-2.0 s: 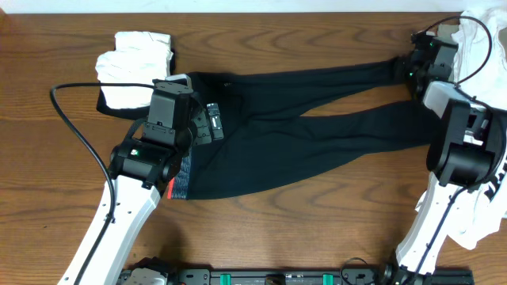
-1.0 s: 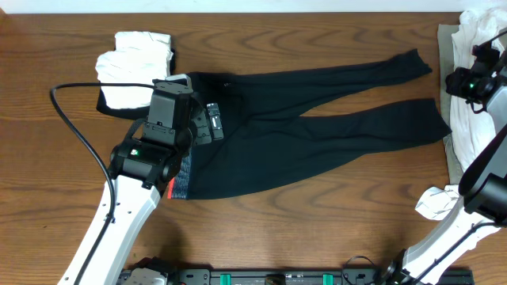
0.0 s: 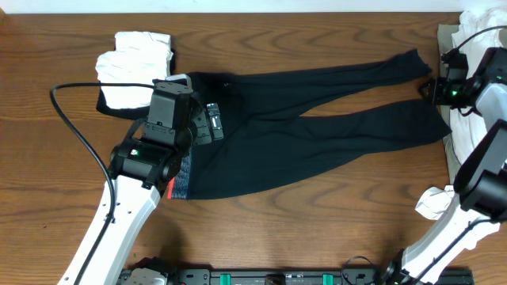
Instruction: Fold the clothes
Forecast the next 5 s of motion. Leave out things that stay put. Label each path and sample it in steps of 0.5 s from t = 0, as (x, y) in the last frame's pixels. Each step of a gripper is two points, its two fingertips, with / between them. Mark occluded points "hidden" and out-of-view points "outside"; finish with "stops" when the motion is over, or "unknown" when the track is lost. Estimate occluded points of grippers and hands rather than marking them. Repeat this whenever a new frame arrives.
robot's left gripper: (176, 117)/(217, 112) (176, 117)/(217, 112) (176, 117)/(217, 112) (176, 117)/(217, 112) (176, 117)/(217, 112) (176, 117)/(217, 112) (175, 119)/(216, 115) (160, 129)/(193, 124) (181, 128)/(201, 127) (177, 126)/(197, 125) (177, 127)/(197, 126)
robot's right gripper: (421, 89)/(430, 90) (418, 110)/(419, 111) (417, 112)/(417, 112) (413, 93)/(413, 93) (408, 96)/(409, 96) (416, 97)/(420, 97) (410, 86)/(451, 92) stops

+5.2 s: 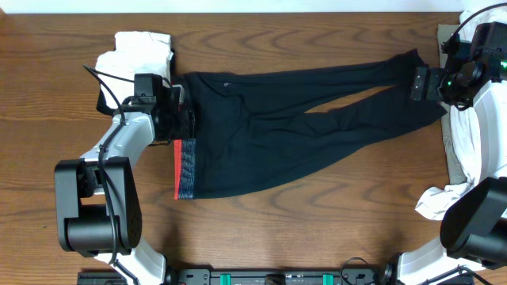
robot's left gripper: (178, 127)/(197, 126) (180, 128)/(194, 127) (184, 127)/(190, 127) (183, 127)/(184, 127) (165, 128)/(171, 127) (157, 120)/(174, 115) (180, 137)/(199, 131) (190, 156)/(204, 152) (186, 176)/(199, 172) (183, 177)/(196, 174) (175, 184)/(189, 181)
robot's right gripper: (410, 87)/(451, 93) (410, 87)/(451, 93) (410, 87)/(451, 93) (410, 87)/(451, 93) (410, 87)/(451, 93) (410, 87)/(451, 93) (408, 86)/(448, 92) (418, 96)/(418, 96) (417, 110)/(417, 110) (416, 118)/(416, 118) (418, 151)/(418, 151)

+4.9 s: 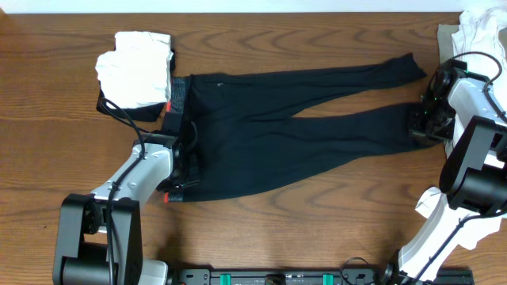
robot's left gripper: (177, 183)/(191, 180) (172, 186)/(186, 183) (176, 156)/(191, 152) (164, 149)/(201, 140) stops
robot's right gripper: (418, 143)/(418, 143) (417, 164)/(417, 164) (430, 108)/(430, 108) (416, 81)/(426, 82) (417, 49)/(426, 50) (412, 51)/(416, 51) (403, 74)/(403, 74) (418, 68)/(428, 68) (422, 68)/(431, 68) (413, 79)/(420, 80) (411, 75)/(411, 75)

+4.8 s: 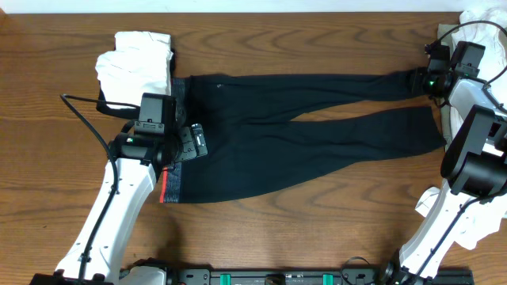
robot's right gripper: (410, 76)/(412, 77) (414, 67)/(414, 67) (421, 55)/(421, 55) (419, 48)/(422, 48) (403, 49)/(437, 52) (418, 74)/(419, 74) (410, 75)/(410, 75) (407, 77)/(407, 77) (409, 93)/(409, 93) (421, 94)/(421, 94) (445, 66)/(449, 67)

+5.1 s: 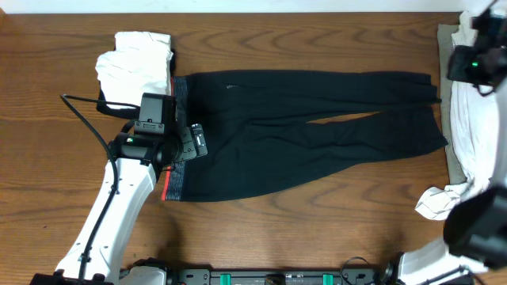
robot's left gripper: (164, 149)/(201, 140) (165, 142)/(202, 133) (152, 179)/(192, 166) (150, 197)/(190, 182) (150, 198)/(190, 184) (150, 198)/(190, 184) (150, 199)/(190, 184) (155, 213)/(194, 197) (168, 216)/(194, 195) (171, 210)/(188, 194) (174, 206)/(190, 191)
robot's right gripper: (456, 65)/(460, 66) (450, 102)/(460, 105) (414, 142)/(434, 153) (412, 141)/(440, 161) (414, 144)/(440, 163) (429, 143)/(448, 158) (431, 143)/(438, 149) (432, 145)/(432, 145) stops

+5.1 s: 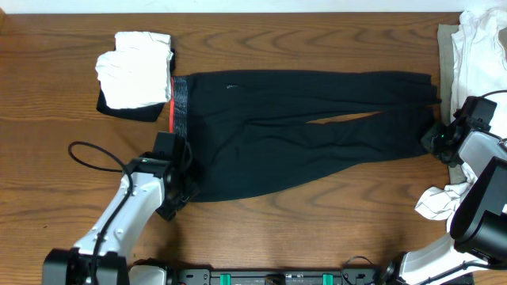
black leggings with red-trimmed waistband: (284, 130) (284, 130) (283, 135) (282, 142) (282, 138) (283, 128) (284, 120) (284, 116) stops
robot's left gripper: (175, 208)/(191, 193) (180, 199)/(187, 193) (180, 203)/(181, 203) (174, 211)/(175, 210) (172, 185)/(173, 184) (172, 154)/(173, 154) (163, 128)/(164, 128) (158, 117)/(159, 116) (162, 106)/(162, 105) stops
robot's right gripper: (431, 145)/(432, 145) (431, 144)/(432, 145) (429, 151)/(429, 151) (439, 147)/(439, 147) (445, 130)/(445, 130) (456, 110)/(456, 110) (446, 106)/(446, 106) (444, 93)/(444, 93) (447, 82)/(447, 82) (427, 81)/(427, 81) (423, 76)/(423, 76)

